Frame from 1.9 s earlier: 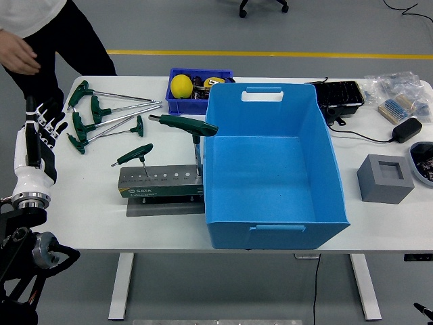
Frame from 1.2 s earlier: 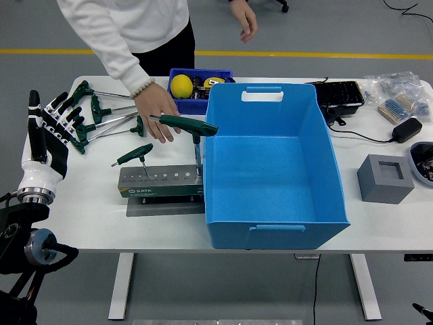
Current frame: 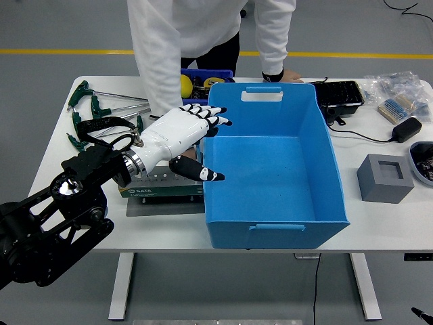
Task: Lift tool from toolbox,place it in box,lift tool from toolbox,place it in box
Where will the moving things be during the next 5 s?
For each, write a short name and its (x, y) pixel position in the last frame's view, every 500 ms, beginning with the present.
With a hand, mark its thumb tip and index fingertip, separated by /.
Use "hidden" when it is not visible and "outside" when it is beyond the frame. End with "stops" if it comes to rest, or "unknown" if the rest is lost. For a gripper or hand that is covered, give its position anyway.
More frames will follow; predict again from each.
large green T-handle hex key: (188, 141) (188, 141) (188, 141) (188, 141) (188, 140) (186, 139) (185, 137) (190, 129) (198, 110) (198, 103) (196, 87)
small green T-handle hex key: (136, 160) (136, 160) (136, 160) (137, 160) (137, 160) (137, 160) (135, 160) (139, 157) (147, 157) (147, 158) (141, 155)
large light blue plastic box: (273, 167) (273, 167) (273, 167) (273, 167) (273, 167) (273, 167) (273, 167) (273, 167) (281, 167) stops
left robot hand: (223, 177)/(231, 123) (217, 163)/(223, 112) (211, 159)/(206, 114) (212, 156)/(198, 117) (212, 153)/(196, 118) (212, 148)/(192, 117) (216, 142)/(190, 113) (222, 131)/(196, 101) (218, 109)/(203, 77) (215, 102)/(204, 70) (212, 86)/(200, 52)
right robot hand: (411, 308)/(432, 324) (409, 310)/(432, 324) (406, 311)/(422, 323) (405, 312)/(418, 323) (405, 312)/(419, 323) (406, 313)/(419, 323) stops
human hand on the left: (196, 163)/(190, 173) (196, 163)/(190, 173) (196, 163)/(190, 173) (196, 163)/(190, 173) (196, 163)/(190, 173) (194, 162)/(188, 172) (186, 157)/(180, 167) (155, 152)/(144, 164) (140, 165)/(129, 169) (135, 166)/(125, 168) (138, 167)/(126, 168)

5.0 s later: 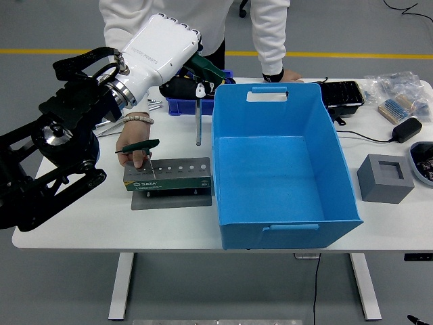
large green T-handle hex key: (196, 87) (229, 106) (254, 157) (276, 189) (291, 187) (288, 172) (270, 169) (262, 171) stops
small green T-handle hex key: (141, 155) (147, 153) (148, 151) (148, 150) (147, 150) hidden (147, 150) stops
left robot hand: (212, 86)/(200, 52) (248, 103)/(235, 68) (271, 160)/(263, 127) (292, 196)/(283, 164) (306, 191)/(300, 151) (296, 162)/(303, 112) (266, 150)/(270, 100) (226, 162)/(221, 123) (194, 178)/(183, 146) (178, 182)/(163, 155) (172, 182)/(152, 158)
human hand on the left: (138, 167)/(126, 168) (157, 153)/(141, 164) (165, 156)/(152, 166) (170, 157)/(159, 167) (170, 157)/(159, 167) (171, 157)/(161, 167) (175, 158)/(164, 166) stops

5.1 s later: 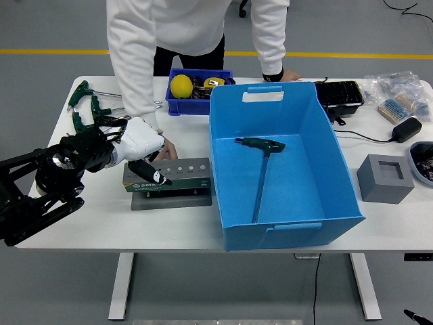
small green T-handle hex key: (147, 153) (147, 155) (147, 154) (146, 152) (148, 146) (157, 137) (182, 94) (237, 115) (270, 175) (288, 178) (289, 186)
left robot hand: (171, 183)/(150, 159) (173, 186)/(151, 163) (172, 185)/(149, 161) (172, 181)/(149, 159) (173, 173)/(150, 152) (178, 156)/(166, 130) (199, 104)/(189, 79) (256, 117)/(236, 97) (290, 188)/(274, 158) (291, 192)/(291, 145) (273, 162)/(266, 113)
human hand on the left: (177, 159)/(166, 166) (178, 159)/(166, 166) (176, 159)/(163, 165) (172, 158)/(159, 164) (155, 120)/(143, 128) (93, 35)/(83, 40) outside outside outside outside outside
human hand on the right: (279, 82)/(296, 82) (279, 82)/(296, 82) (279, 82)/(296, 82) (279, 82)/(296, 82) (279, 82)/(296, 82) (270, 76)/(289, 78) (194, 55)/(202, 60) (76, 34)/(86, 39) outside outside outside

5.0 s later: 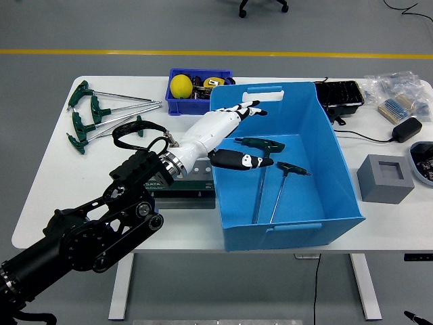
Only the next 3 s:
left robot hand: (273, 162)/(266, 113) (183, 132)/(178, 119) (78, 127)/(109, 132) (79, 114)/(107, 119) (84, 106)/(105, 108) (85, 107)/(106, 109) (84, 108)/(101, 108)

